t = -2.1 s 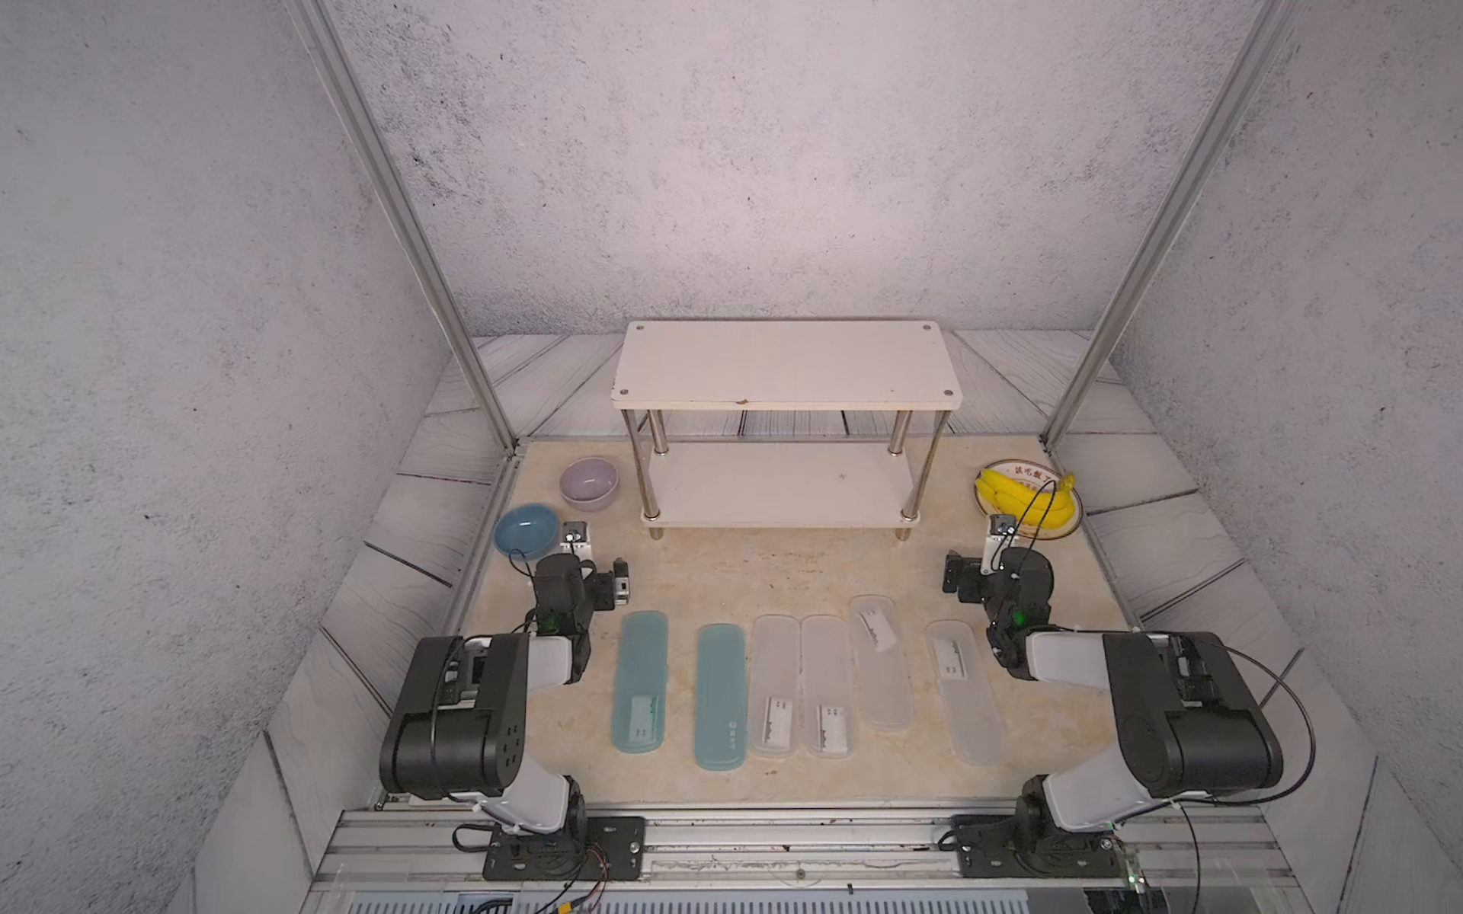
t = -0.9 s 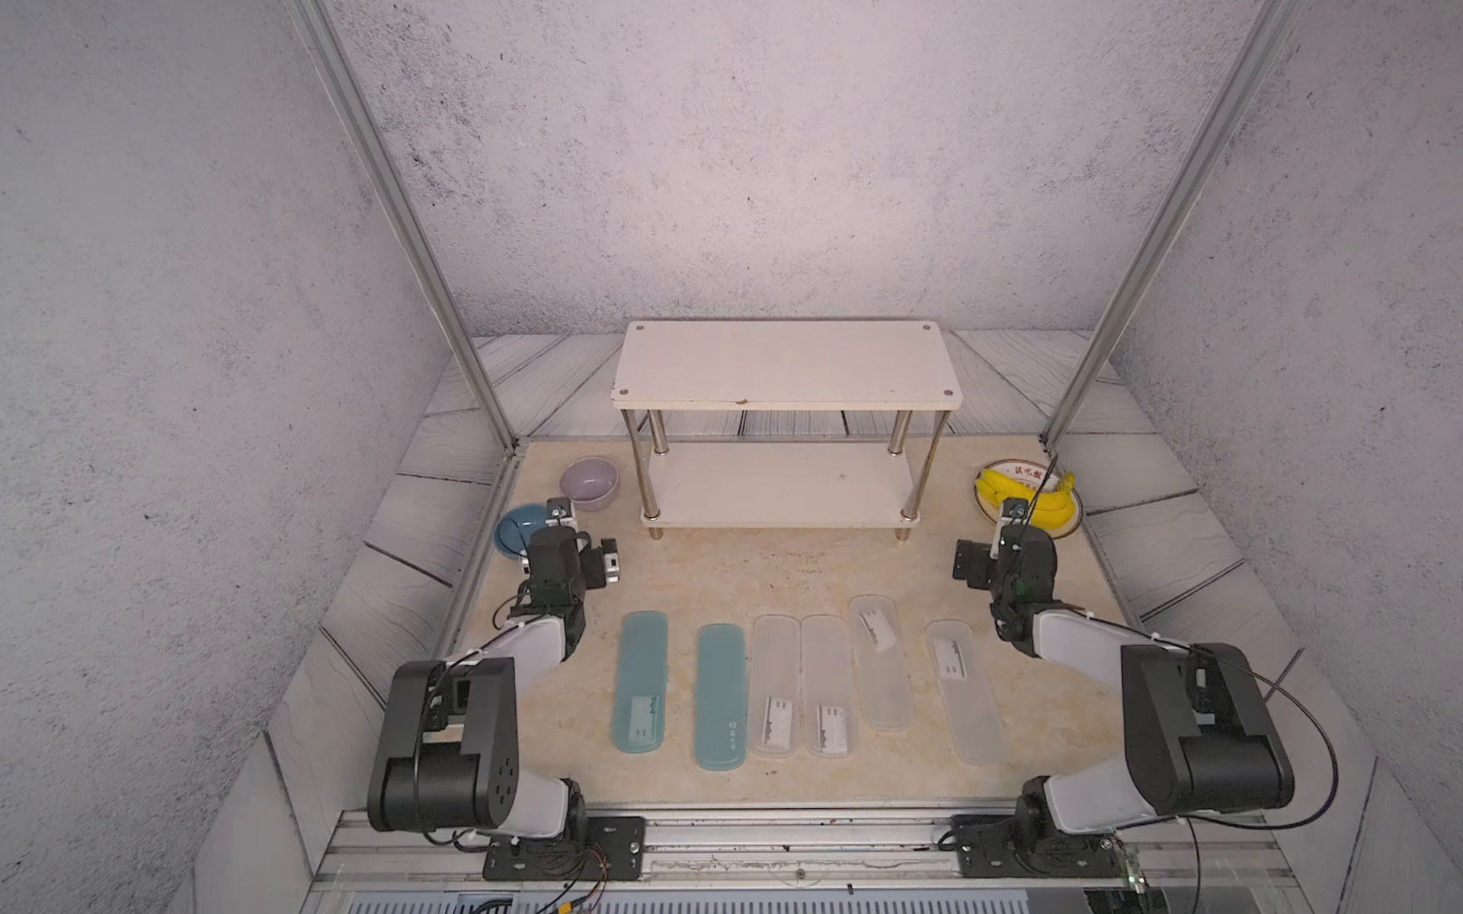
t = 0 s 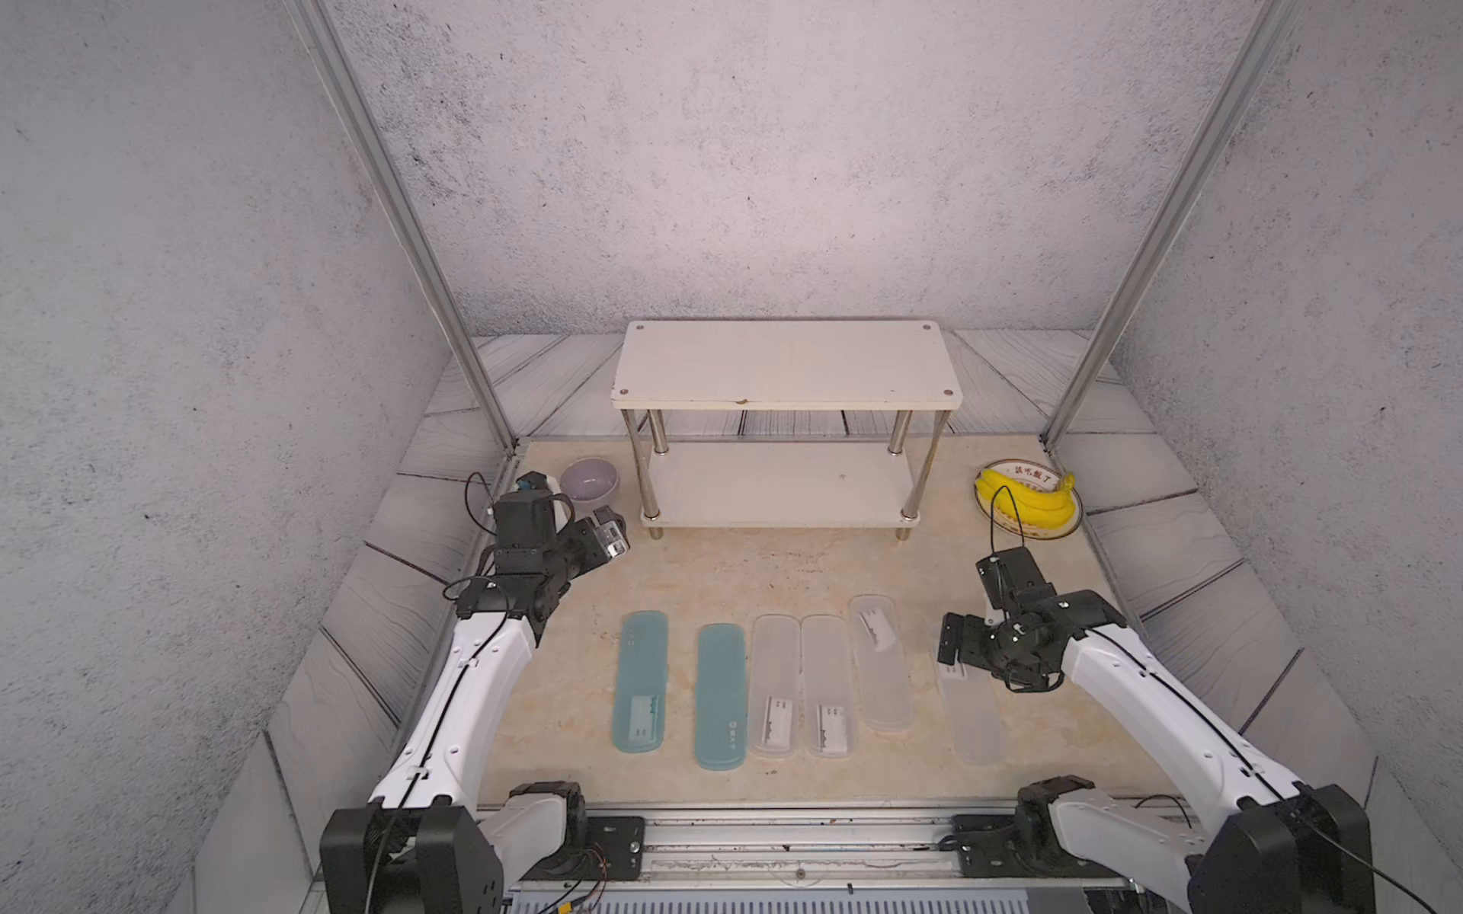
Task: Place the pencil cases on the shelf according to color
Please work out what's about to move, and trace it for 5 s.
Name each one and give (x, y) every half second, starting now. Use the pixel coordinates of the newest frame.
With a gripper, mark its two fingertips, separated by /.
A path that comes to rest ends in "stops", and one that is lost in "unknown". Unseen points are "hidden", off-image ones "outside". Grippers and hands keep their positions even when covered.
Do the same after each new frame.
clear pencil case: (967, 690) (967, 690) (965, 684) (956, 660) (958, 660) (956, 660) (955, 660) (953, 660) (953, 642) (951, 563) (949, 483)
robot's left gripper: (571, 546)/(622, 521) (580, 540)/(634, 521) (587, 541)/(641, 523) (587, 541)/(641, 524) (587, 544)/(642, 528) (594, 544)/(648, 528) (595, 544)/(649, 528) (598, 548)/(651, 531) (598, 548)/(651, 531) (613, 547)/(668, 533) (623, 509)/(680, 500)
robot's right gripper: (943, 651)/(1006, 671) (940, 682)/(1006, 699) (932, 677)/(995, 694) (931, 635)/(967, 643) (930, 618)/(992, 632) (938, 691)/(1000, 710) (932, 697)/(992, 717) (931, 697)/(985, 713) (935, 699)/(985, 713) (928, 648)/(979, 658) (921, 558)/(972, 560)

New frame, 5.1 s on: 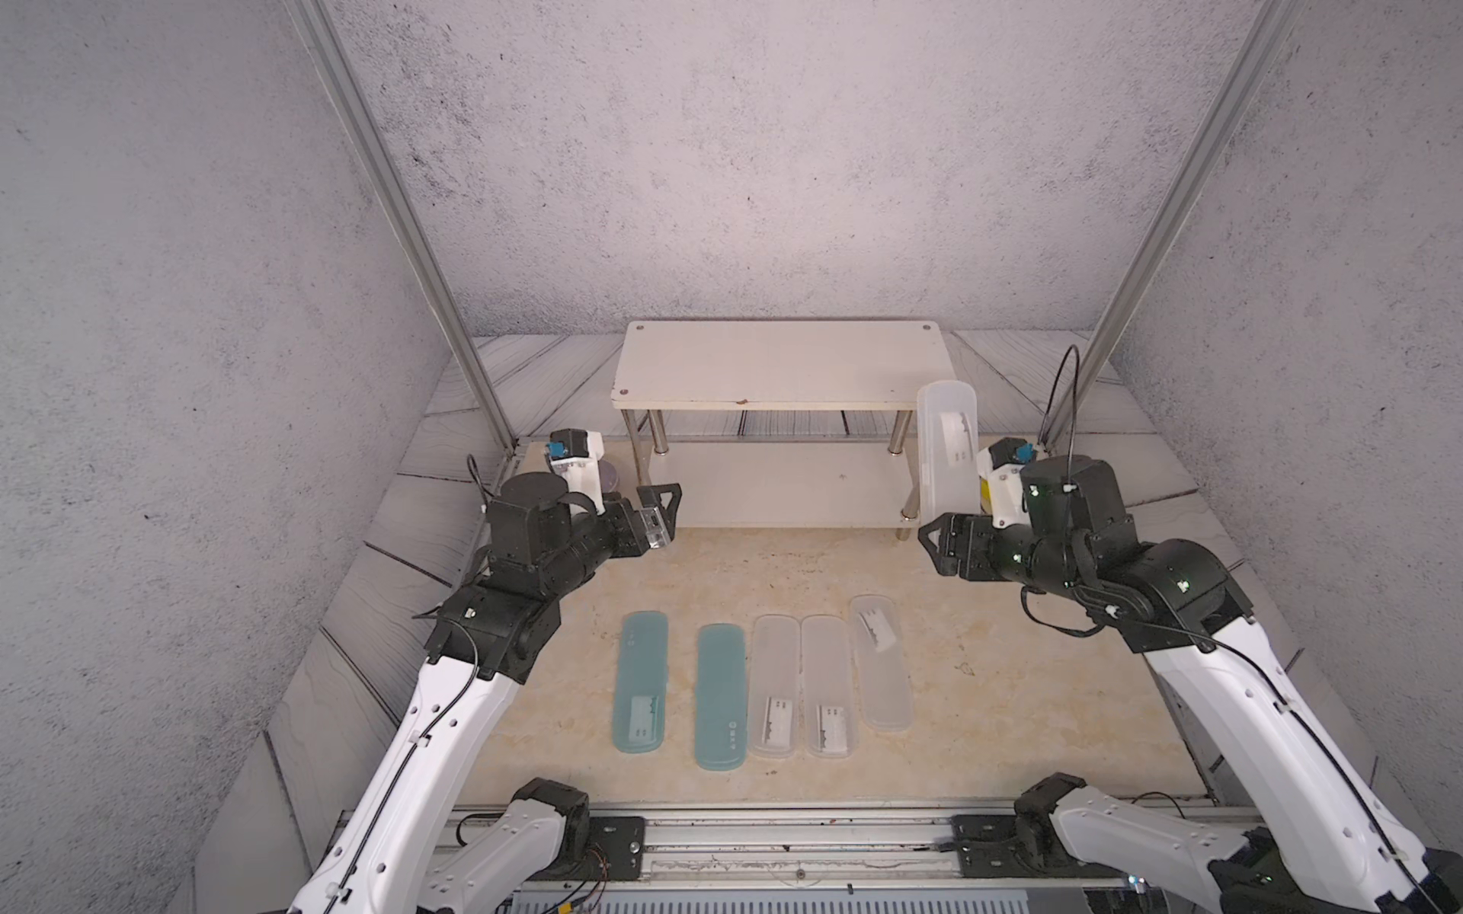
clear pencil case: (949, 466) (934, 410) (929, 351) (924, 312) (906, 324) (897, 350) stops
robot's left gripper: (621, 497)/(679, 489) (626, 470)/(685, 463) (631, 440)/(690, 432) (648, 412)/(706, 401) (652, 398)/(709, 386) (643, 400)/(700, 387) (636, 402)/(693, 388) (587, 452)/(645, 436) (592, 549)/(647, 535) (626, 614)/(673, 590) (642, 603)/(687, 578)
robot's right gripper: (922, 533)/(974, 535) (902, 475)/(956, 473) (903, 407)/(956, 408) (891, 376)/(941, 377) (885, 375)/(934, 376) (882, 379)/(935, 381) (877, 381)/(933, 384) (924, 375)/(992, 377) (924, 570)/(978, 575) (884, 680)/(938, 687) (859, 689)/(913, 691)

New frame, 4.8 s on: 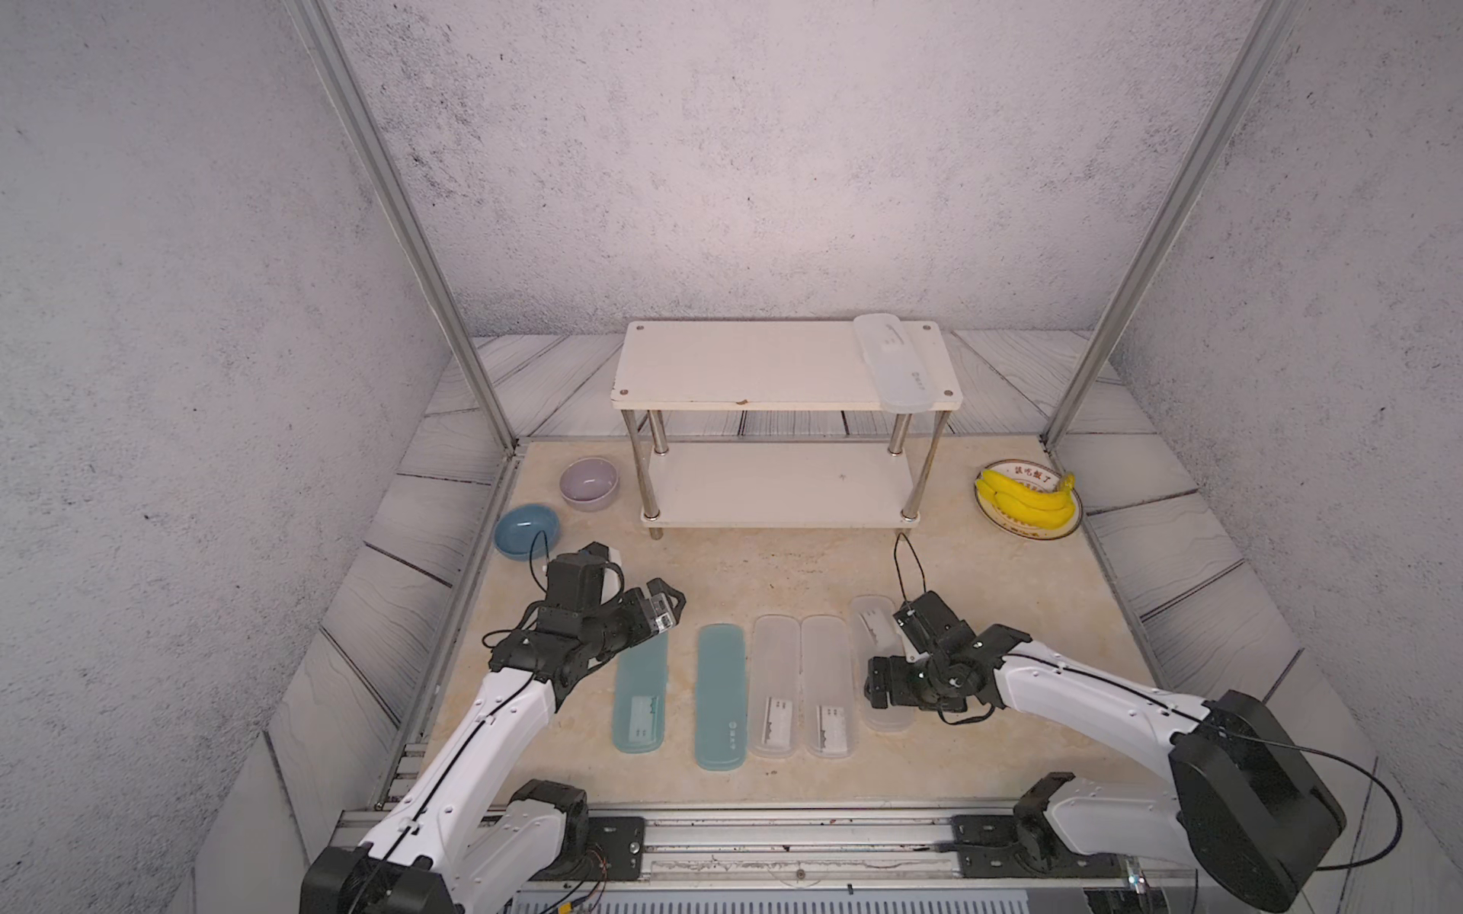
clear pencil case: (880, 663) (889, 665) (903, 660) (903, 658) (901, 655) (904, 646) (907, 638) (903, 574) (917, 503) (924, 415) (878, 326)
robot's left gripper: (638, 623)/(683, 598) (649, 580)/(695, 557) (646, 579)/(693, 557) (643, 582)/(691, 562) (643, 582)/(691, 563) (642, 582)/(691, 564) (636, 569)/(687, 552) (636, 523)/(688, 508) (641, 446)/(697, 440) (642, 368)/(701, 365) (639, 382)/(698, 379)
robot's right gripper: (866, 692)/(921, 696) (871, 686)/(930, 688) (895, 684)/(958, 685) (892, 701)/(954, 699) (889, 707)/(945, 705) (886, 705)/(934, 704) (894, 690)/(944, 689) (886, 629)/(937, 627) (894, 564)/(946, 563) (900, 490)/(958, 487) (846, 394)/(902, 389)

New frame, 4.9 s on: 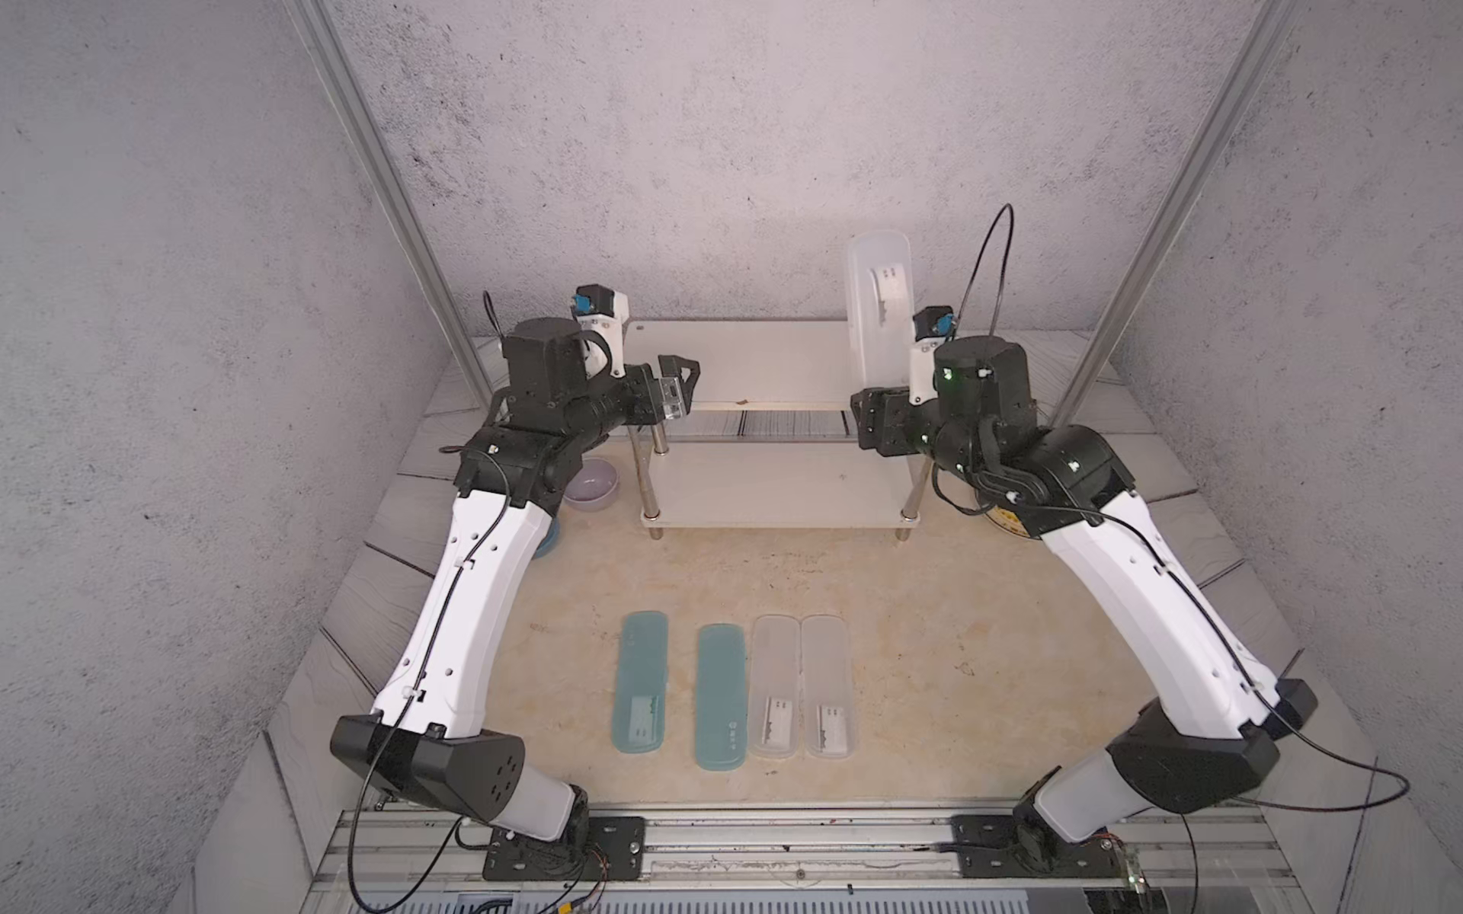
clear pencil case: (882, 329) (846, 309) (827, 316) (815, 363) stops
robot's left gripper: (637, 370)/(698, 367) (630, 458)/(688, 458) (635, 453)/(690, 454) (633, 452)/(686, 449) (632, 451)/(684, 448) (633, 455)/(684, 452) (635, 468)/(687, 467) (634, 477)/(686, 478) stops
robot's right gripper: (855, 401)/(912, 396) (819, 366)/(869, 364) (805, 379)/(853, 378) (806, 385)/(862, 385) (795, 374)/(849, 377) (898, 332)/(962, 337) (931, 436)/(985, 439) (909, 495)/(951, 503) (850, 438)/(883, 449) (819, 418)/(848, 432) (791, 412)/(820, 424)

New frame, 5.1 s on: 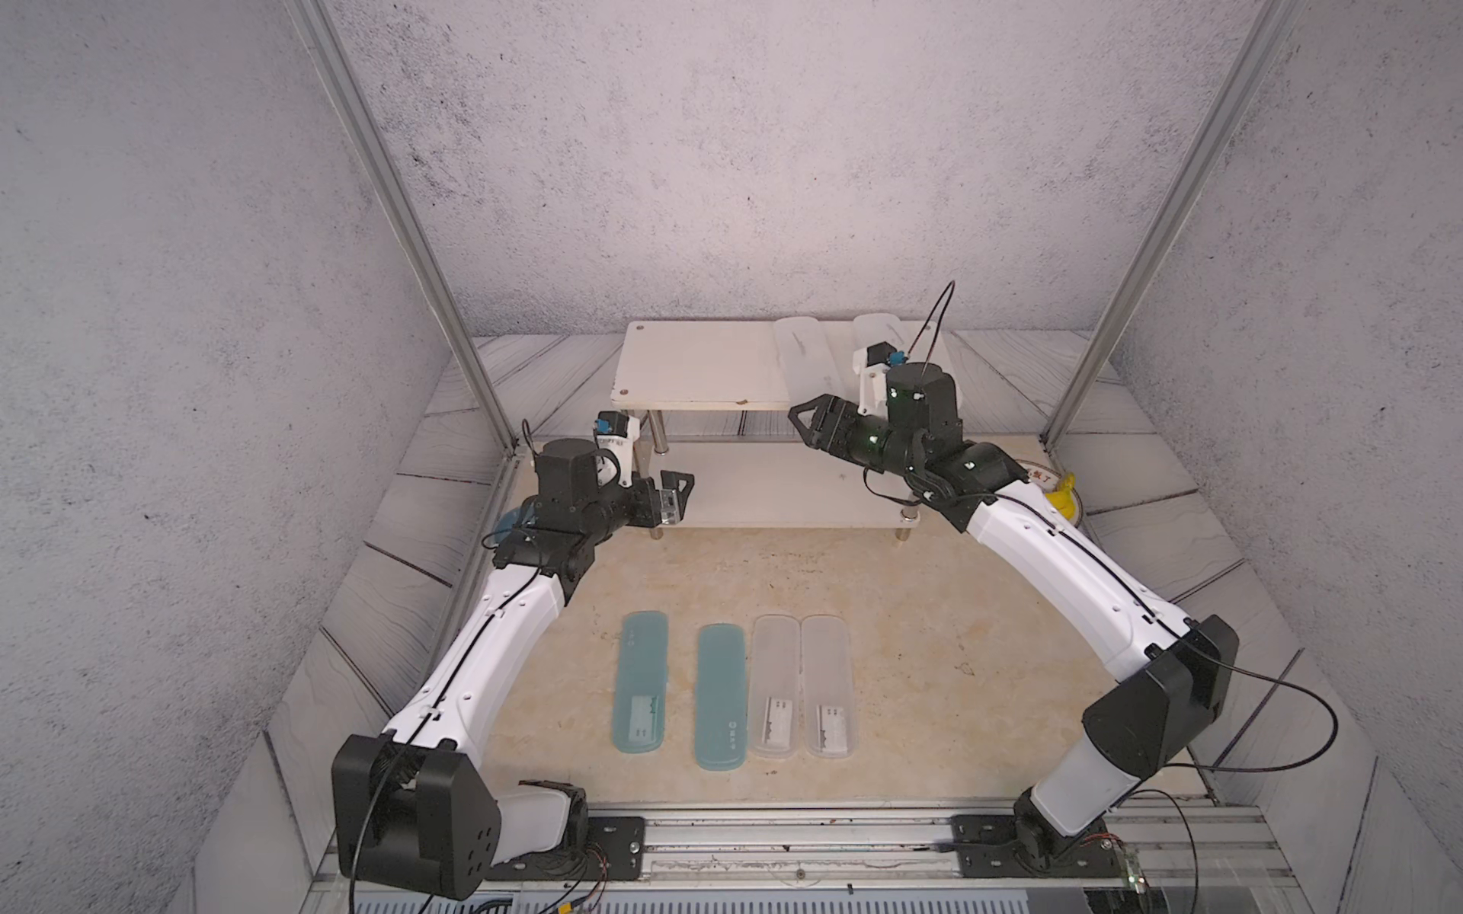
clear pencil case: (827, 683) (827, 683) (827, 683) (827, 683) (820, 682) (845, 670) stops
robot's left gripper: (640, 476)/(692, 479) (650, 480)/(701, 483) (633, 543)/(686, 535) (629, 579)/(680, 562) (627, 579)/(678, 561) stops
robot's right gripper: (789, 413)/(817, 425) (834, 475)/(872, 482) (840, 632)/(885, 634) (812, 706)/(858, 697) (805, 711)/(853, 698) (852, 682)/(906, 673) (861, 704)/(915, 700) (838, 708)/(892, 701) stops

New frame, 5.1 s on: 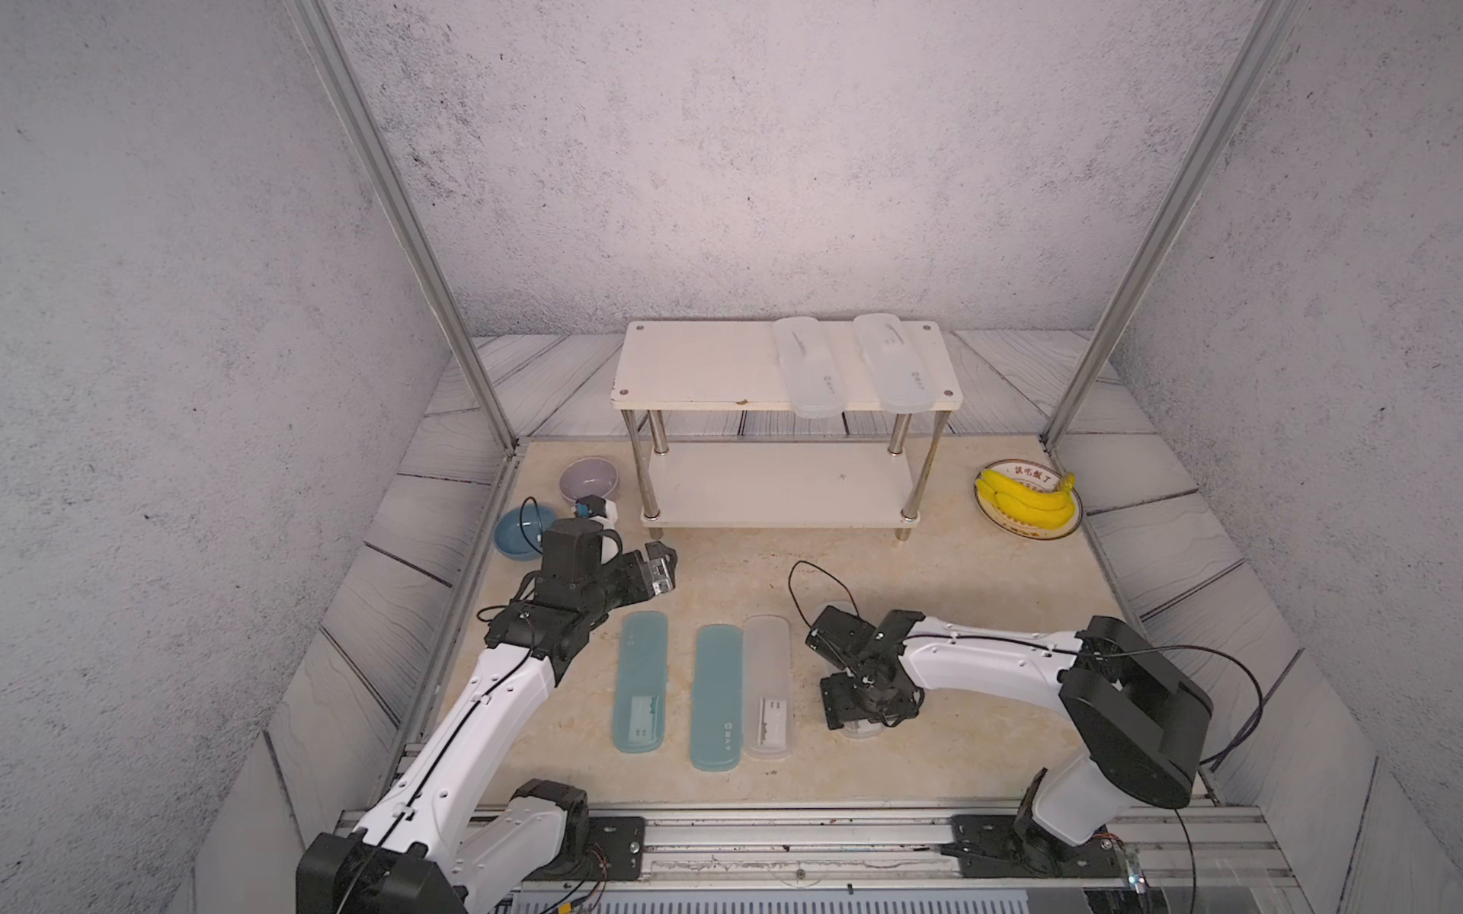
clear pencil case: (855, 667) (860, 630) (839, 492) (802, 347) (771, 324) (742, 329) (755, 323) (747, 349) (747, 372) stops
robot's left gripper: (621, 569)/(674, 555) (604, 550)/(662, 537) (581, 488)/(646, 482) (581, 488)/(644, 483) (586, 484)/(647, 480) (587, 484)/(646, 478) (590, 487)/(648, 479) (588, 487)/(646, 479) (584, 487)/(641, 478) (594, 494)/(648, 485) (601, 508)/(656, 499)
robot's right gripper: (836, 716)/(887, 709) (853, 708)/(898, 702) (843, 595)/(892, 584) (786, 406)/(839, 397) (749, 388)/(799, 377) (720, 390)/(767, 381) (736, 375)/(783, 370) (727, 376)/(785, 371) (722, 360)/(783, 356) (855, 332)/(929, 328) (854, 567)/(912, 561)

